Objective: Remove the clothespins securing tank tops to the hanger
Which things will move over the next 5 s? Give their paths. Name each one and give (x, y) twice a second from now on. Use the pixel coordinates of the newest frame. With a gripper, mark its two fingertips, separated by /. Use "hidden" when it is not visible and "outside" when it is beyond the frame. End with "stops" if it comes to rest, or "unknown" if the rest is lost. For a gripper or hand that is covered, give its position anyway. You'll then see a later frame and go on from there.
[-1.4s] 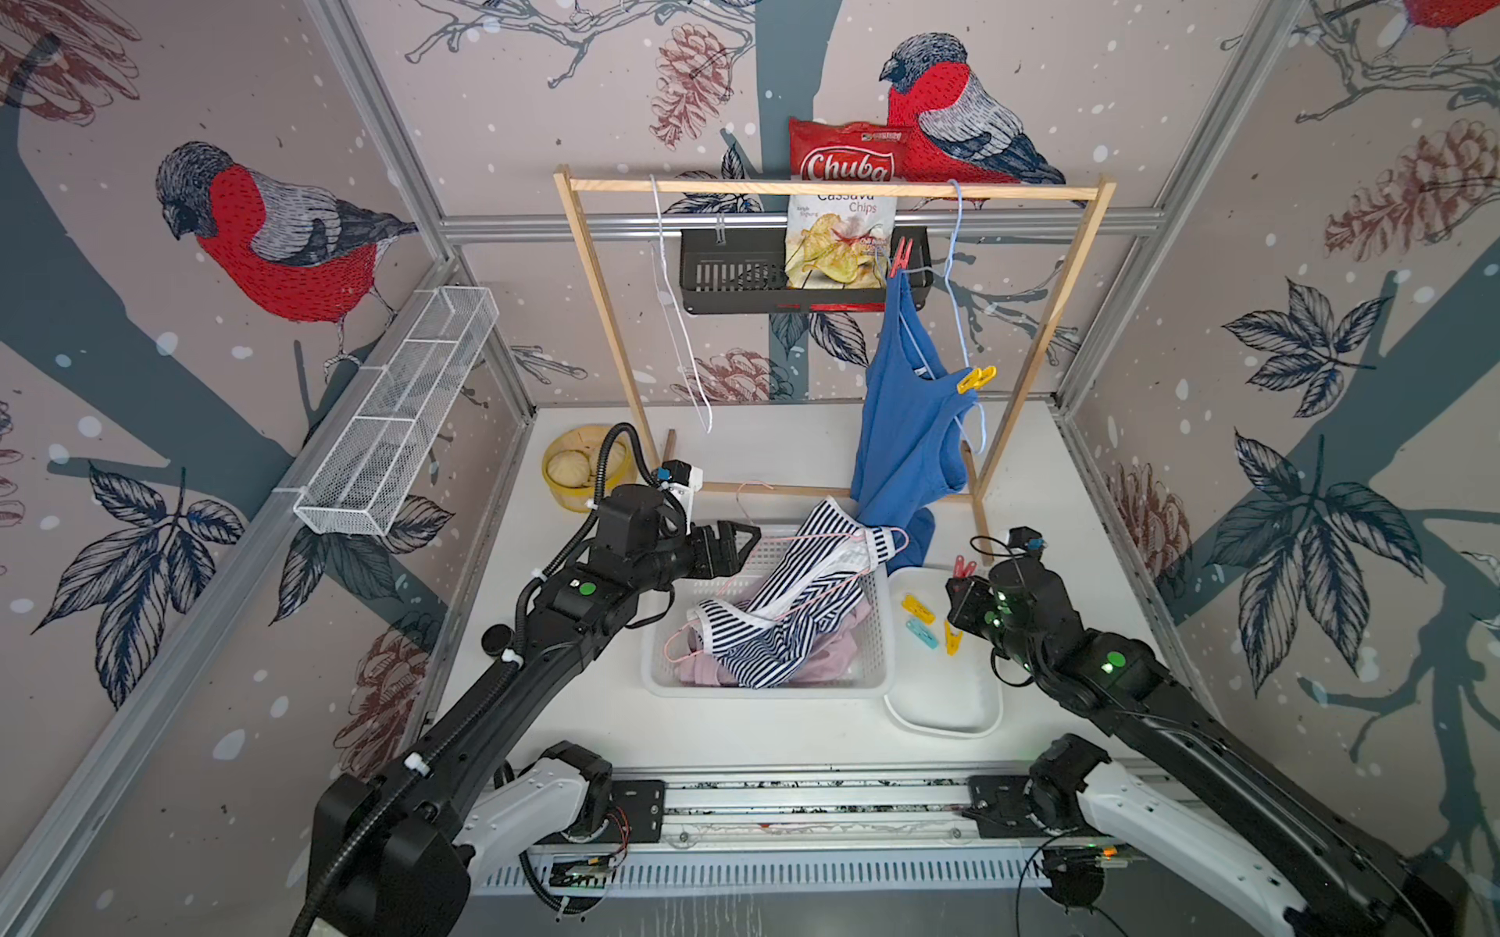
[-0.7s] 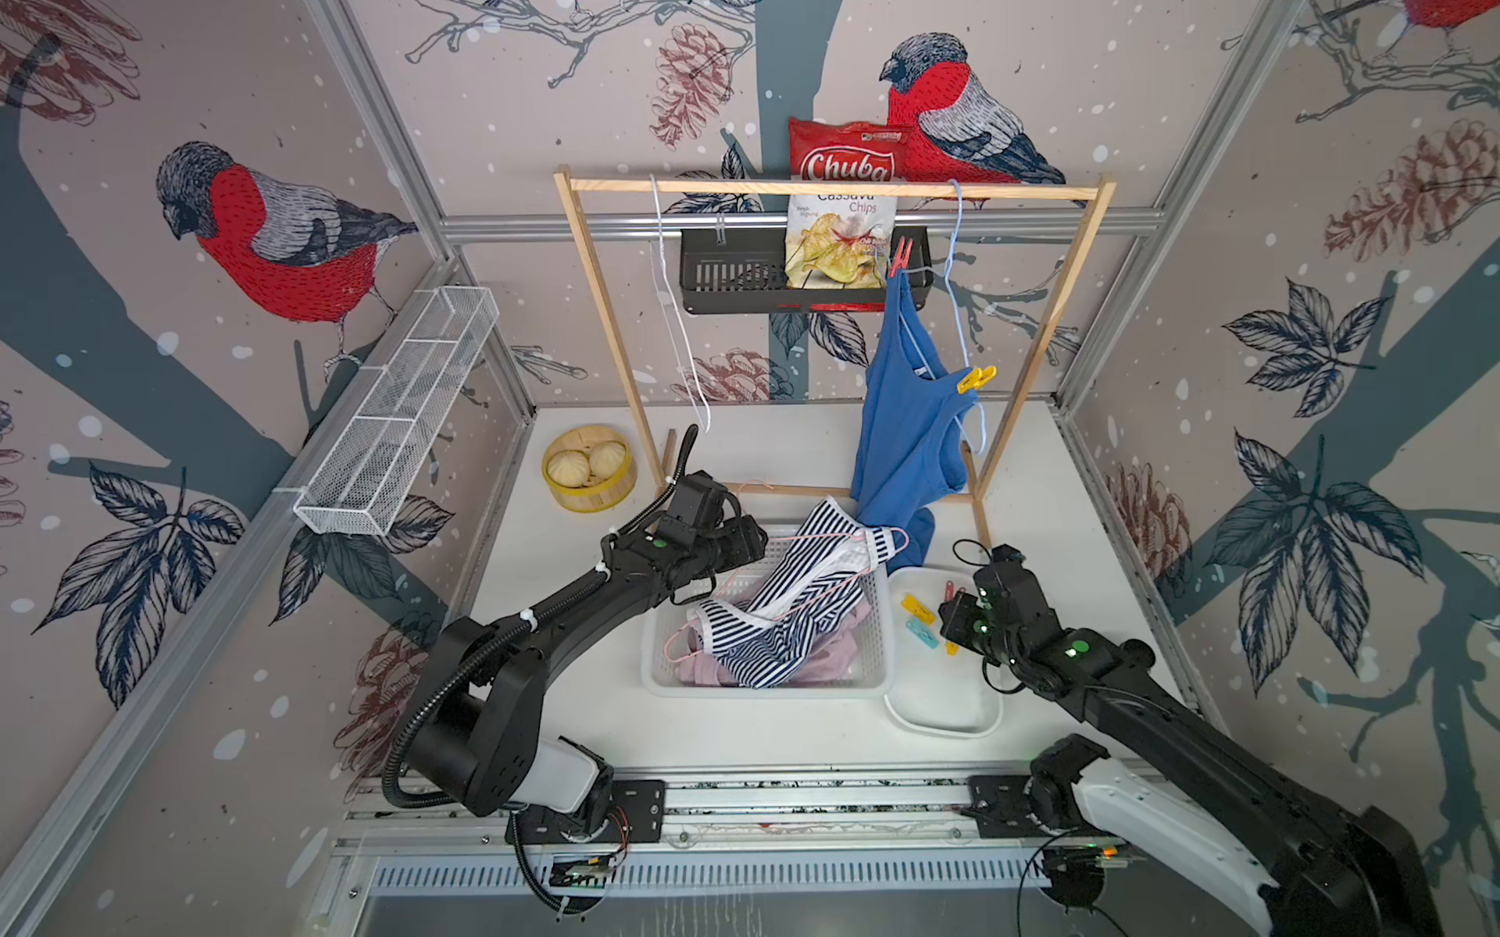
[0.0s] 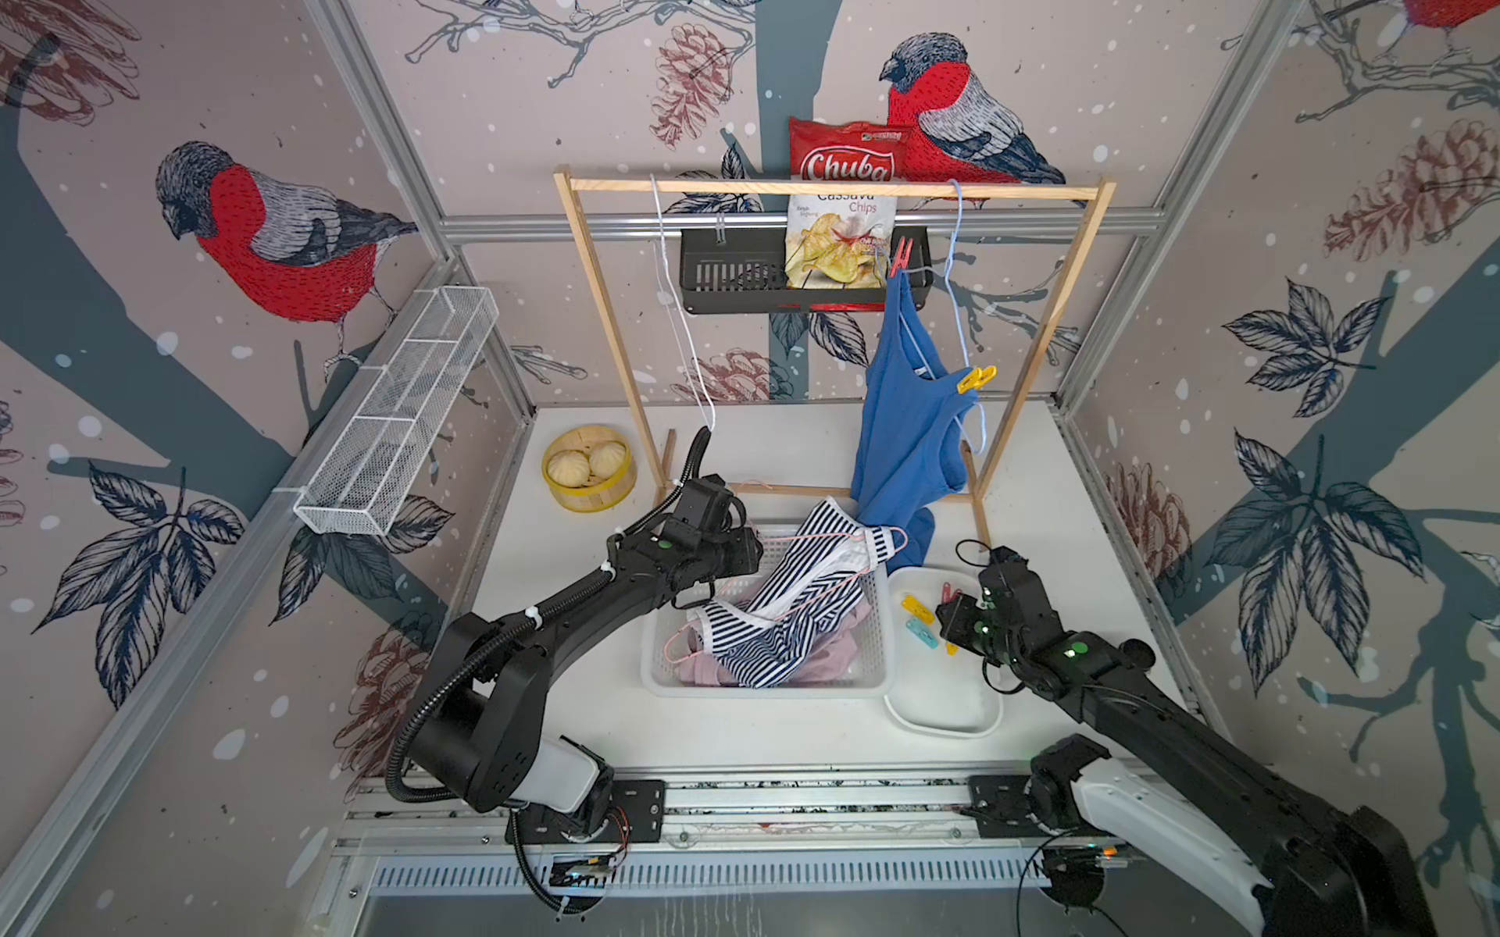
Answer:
navy and white striped tank top: (792, 600) (793, 596) (794, 592) (790, 579) (785, 577) (782, 582) (776, 583) (764, 548) stops
pink wire hanger: (785, 567) (778, 547) (771, 528) (758, 504) (750, 506) (749, 517) (748, 520) (712, 464) (708, 454) stops
red clothespin: (949, 597) (946, 602) (943, 607) (922, 593) (836, 585) (771, 605) (771, 637) hidden hidden hidden hidden
robot's left gripper: (734, 554)/(760, 550) (741, 569)/(745, 570) (739, 551)/(741, 552) (706, 514)/(709, 515) (694, 515)/(697, 516) (695, 526)/(698, 528) (701, 523)/(703, 524) (673, 481)/(676, 481) (668, 474)/(671, 475) stops
robot's right gripper: (939, 610)/(946, 614) (936, 613)/(943, 617) (934, 624)/(941, 628) (901, 603)/(931, 611) (936, 606)/(938, 606) (949, 601)/(964, 609) (815, 589)/(841, 580) (751, 625)/(772, 608) (750, 628)/(771, 611) (755, 633)/(775, 618) (765, 623)/(771, 618)

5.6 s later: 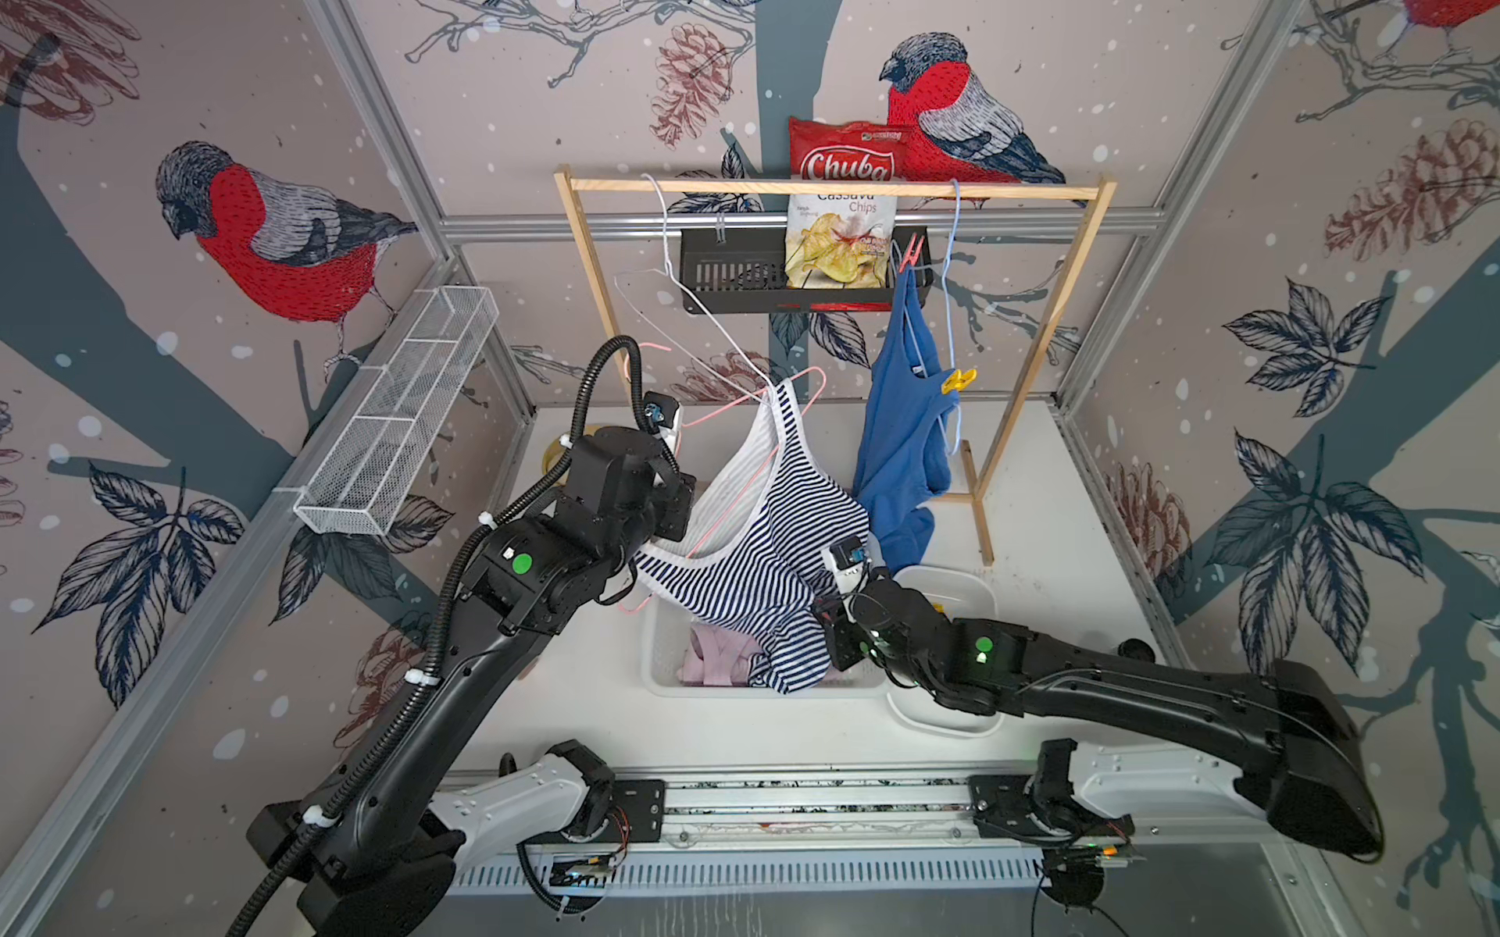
navy and white striped tank top: (764, 541) (766, 544) (764, 548) (759, 553) (753, 559) (748, 563) (743, 565) (739, 567) (733, 558) (729, 548) (724, 539)
pink wire hanger: (708, 447) (702, 446) (695, 449) (686, 459) (678, 469) (670, 478) (667, 481) (666, 482) (664, 475) stops
white wire hanger: (696, 309) (695, 308) (693, 308) (690, 311) (688, 314) (683, 319) (675, 322) stops
robot's left gripper: (670, 469)/(672, 470) (665, 464)/(668, 465) (665, 463)/(668, 464) (661, 463)/(664, 464) (647, 488)/(650, 488) (631, 496)/(634, 497) (633, 496)/(636, 497) (627, 498)/(630, 498) (626, 491)/(629, 491) stops
robot's right gripper: (813, 608)/(820, 604) (866, 617)/(875, 615) (907, 619)/(918, 618) (869, 618)/(895, 612) (843, 657)/(868, 645) (850, 674)/(875, 659) (850, 673)/(873, 659) (847, 686)/(869, 674) (844, 660)/(848, 658) (851, 631)/(854, 629) (787, 615)/(791, 613)

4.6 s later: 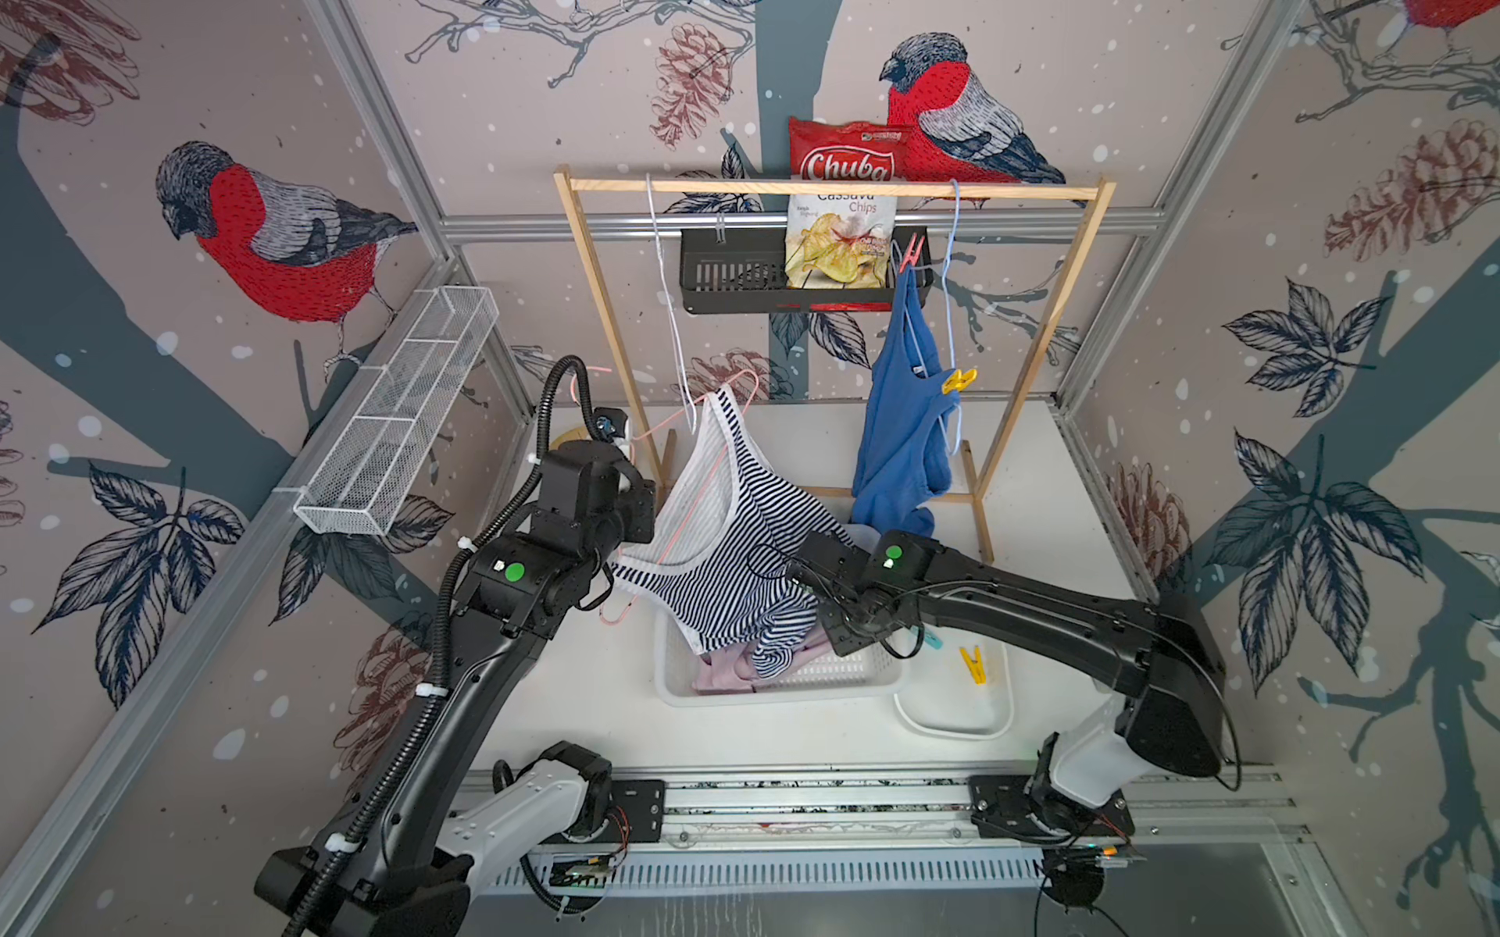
navy and white striped tank top: (729, 546) (722, 537) (717, 529) (717, 529) (716, 526) (715, 525) (715, 525) (724, 525) (767, 529) (787, 542) (772, 561)
pink wire hanger: (663, 466) (663, 471) (663, 476) (663, 476) (665, 473) (666, 471) (666, 471) (673, 468) (727, 469) (752, 476) (735, 494)
red clothespin: hidden hidden hidden (773, 590) (770, 598) (768, 601) (766, 600) (796, 604) hidden hidden (954, 661)
robot's left gripper: (629, 482)/(631, 482) (635, 482)/(637, 482) (640, 482)/(642, 482) (640, 481)/(643, 482) (640, 479)/(643, 479) (641, 477)/(643, 477) (640, 478)/(643, 478) (642, 477)/(645, 477) (691, 470)/(693, 471) (703, 494)/(705, 496) (689, 504)/(691, 506)
robot's right gripper: (850, 628)/(854, 627) (772, 615)/(775, 613) (756, 620)/(759, 618) (772, 621)/(788, 611) (797, 607)/(814, 599) (776, 611)/(791, 600) (774, 614)/(782, 608) (795, 614)/(797, 612) (923, 630)/(926, 630) (946, 648)/(949, 649) (918, 603)/(943, 609)

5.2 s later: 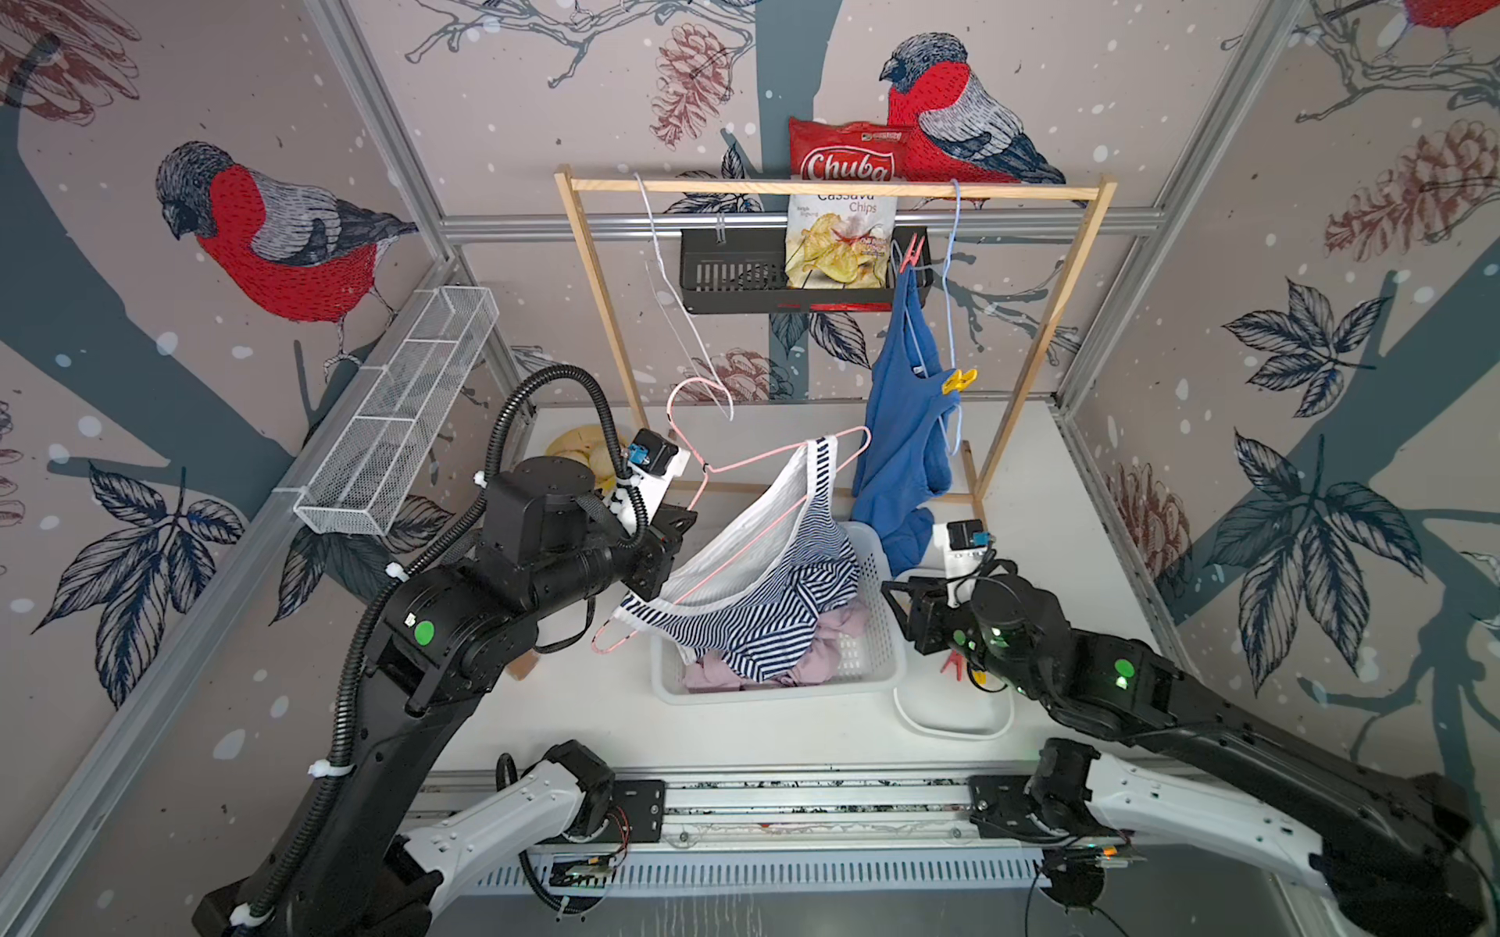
navy and white striped tank top: (764, 569) (764, 569) (764, 563) (764, 563) (774, 557) (785, 550) (778, 552) (776, 564) (769, 581) (759, 598) (760, 606)
pink wire hanger: (727, 504) (727, 499) (733, 490) (729, 491) (720, 488) (710, 485) (713, 487) (724, 496) (736, 490) (761, 496) (778, 499)
robot's left gripper: (689, 513)/(692, 515) (690, 507)/(693, 509) (694, 498)/(696, 500) (696, 498)/(698, 500) (692, 486)/(694, 488) (676, 492)/(678, 493) (679, 482)/(681, 484) (683, 512)/(685, 515) (694, 481)/(696, 484) (721, 487)/(722, 489) (745, 494)/(747, 496)
robot's right gripper: (882, 585)/(907, 581) (850, 473)/(882, 465) (813, 460)/(840, 445) (805, 443)/(818, 435) (850, 443)/(852, 442) (891, 426)/(894, 426) (862, 478)/(865, 478) (893, 430)/(896, 430) (848, 525)/(851, 525) (830, 572)/(838, 571) (854, 583)/(883, 576)

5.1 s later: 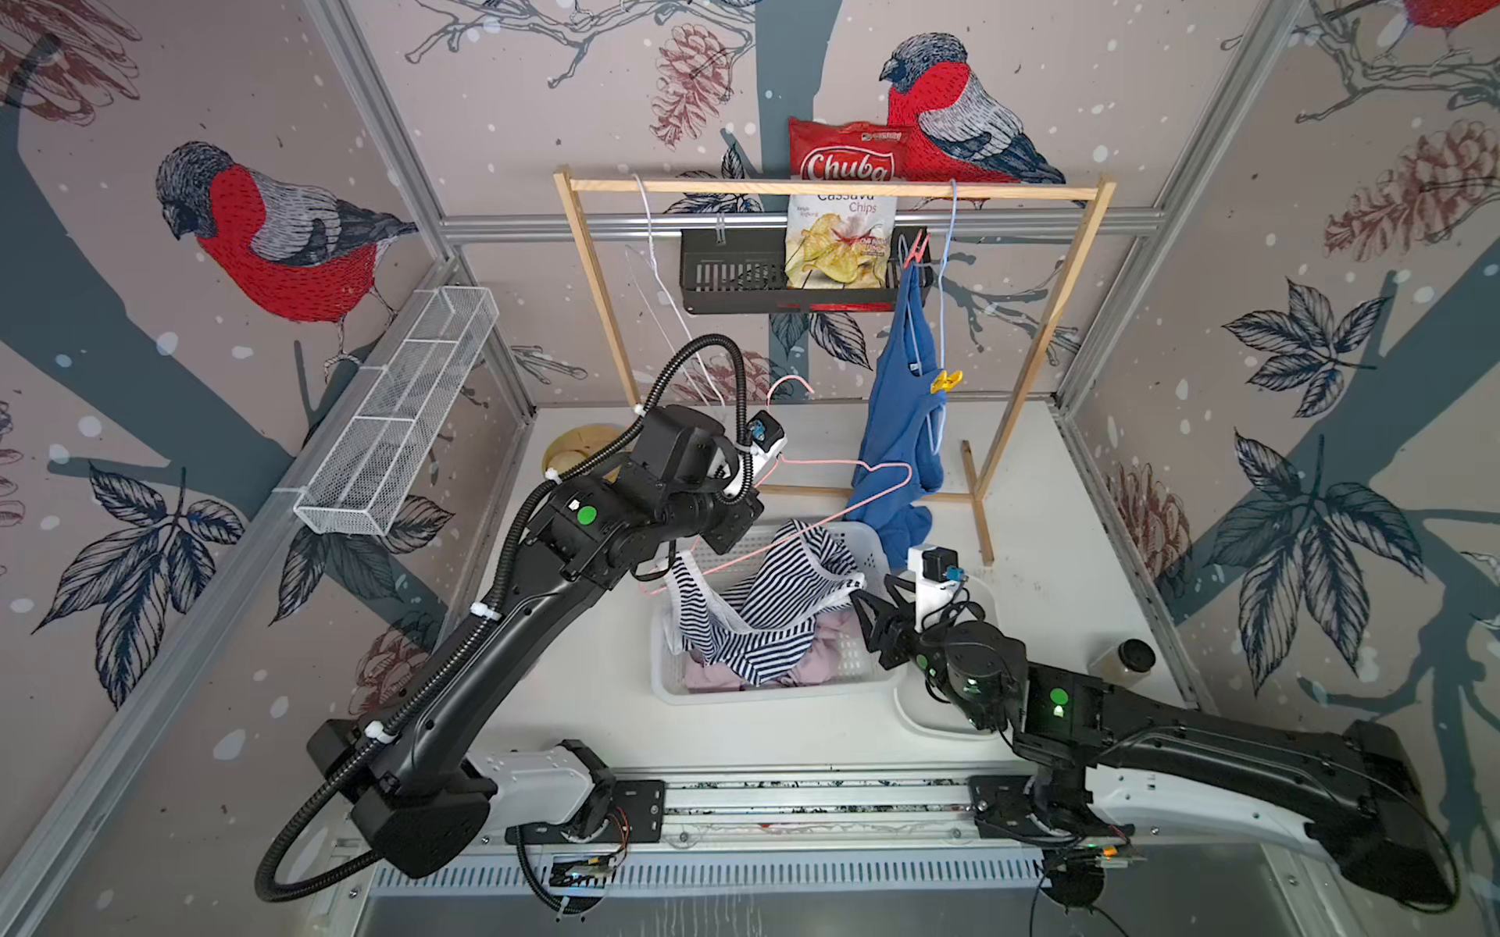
pink wire hanger: (780, 499) (780, 471) (780, 464) (783, 466) (780, 466) (776, 459) (776, 445) (763, 448) (749, 451) (736, 454) (744, 466)
robot's left gripper: (750, 490)/(752, 492) (752, 463)/(754, 464) (752, 457)/(754, 459) (760, 461)/(762, 463) (757, 462)/(760, 463) (754, 459)/(756, 460) (753, 448)/(755, 450) (741, 439)/(743, 441) (725, 446)/(728, 448) (713, 463)/(716, 464) (715, 473)/(718, 474)
robot's right gripper: (852, 589)/(884, 578) (889, 597)/(927, 587) (884, 625)/(914, 612) (747, 597)/(781, 567) (674, 616)/(701, 580) (687, 584)/(688, 582) (631, 633)/(632, 630) (762, 593)/(764, 592) (765, 592)/(768, 591) (770, 574)/(797, 555) (813, 456)/(850, 431)

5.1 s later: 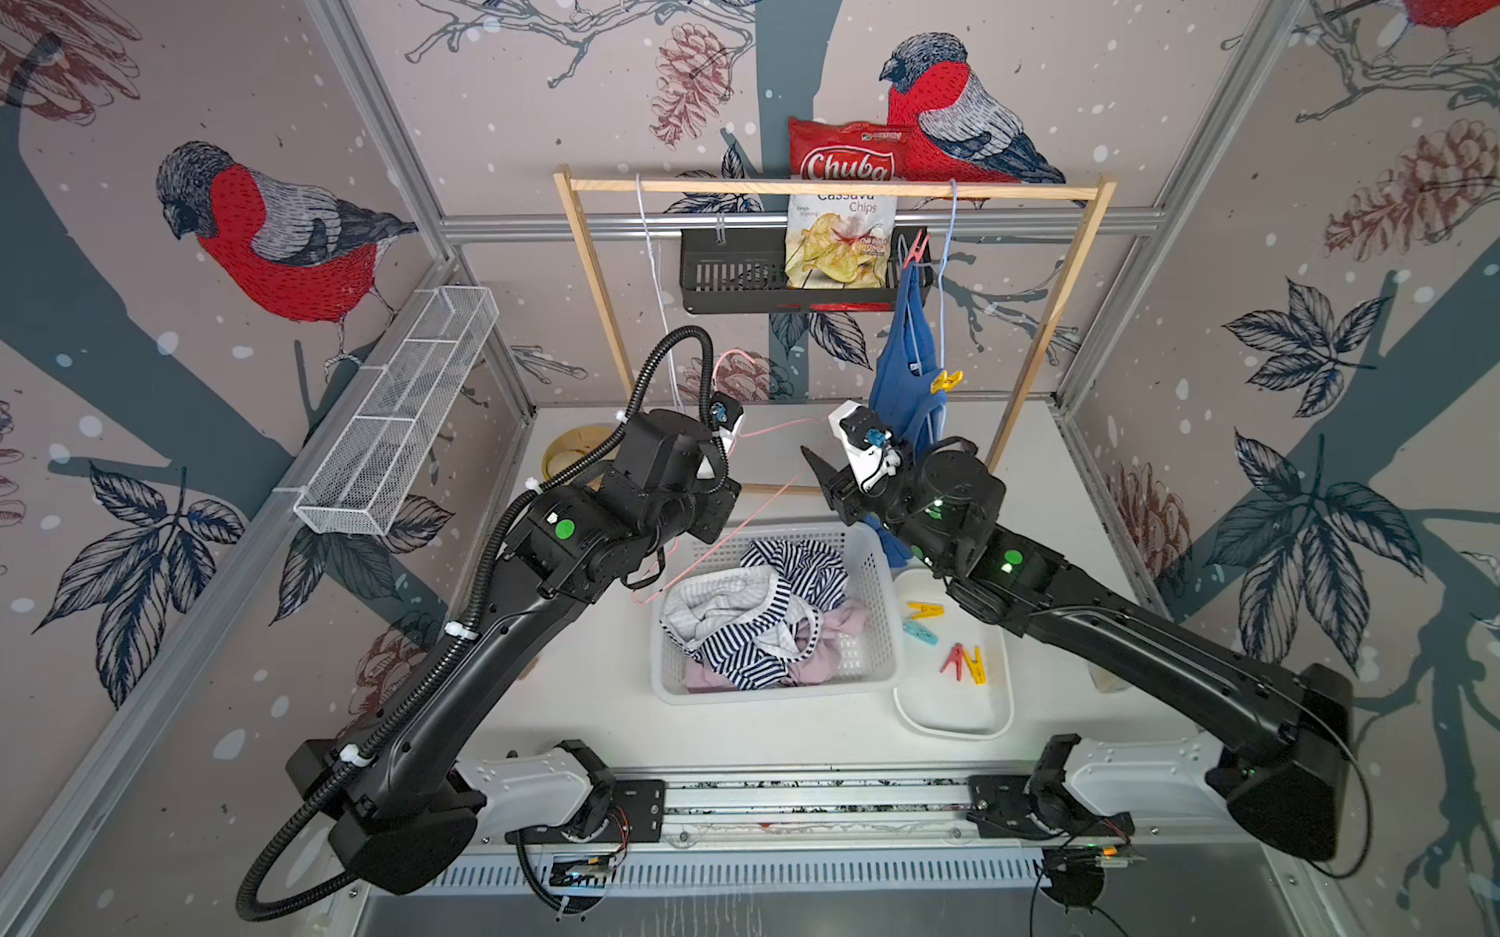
pink wire hanger: (745, 468) (757, 476) (769, 483) (777, 484) (780, 482) (769, 480) (721, 385) (706, 308) (716, 284) (715, 296) (715, 307)
robot's left gripper: (716, 474)/(718, 475) (721, 479)/(724, 481) (729, 487)/(740, 496) (725, 507)/(761, 535) (703, 557)/(727, 570) (703, 551)/(706, 553) (668, 496)/(671, 497) (667, 398)/(670, 398) (691, 376)/(694, 377) (693, 396)/(696, 396) (680, 415)/(704, 419)
robot's right gripper: (803, 449)/(838, 421) (765, 454)/(790, 416) (769, 465)/(770, 461) (786, 448)/(788, 446) (798, 433)/(799, 431) (792, 445)/(815, 403) (798, 421)/(854, 362) (816, 473)/(874, 428) (861, 533)/(916, 500) (912, 542)/(969, 526) (909, 545)/(968, 531)

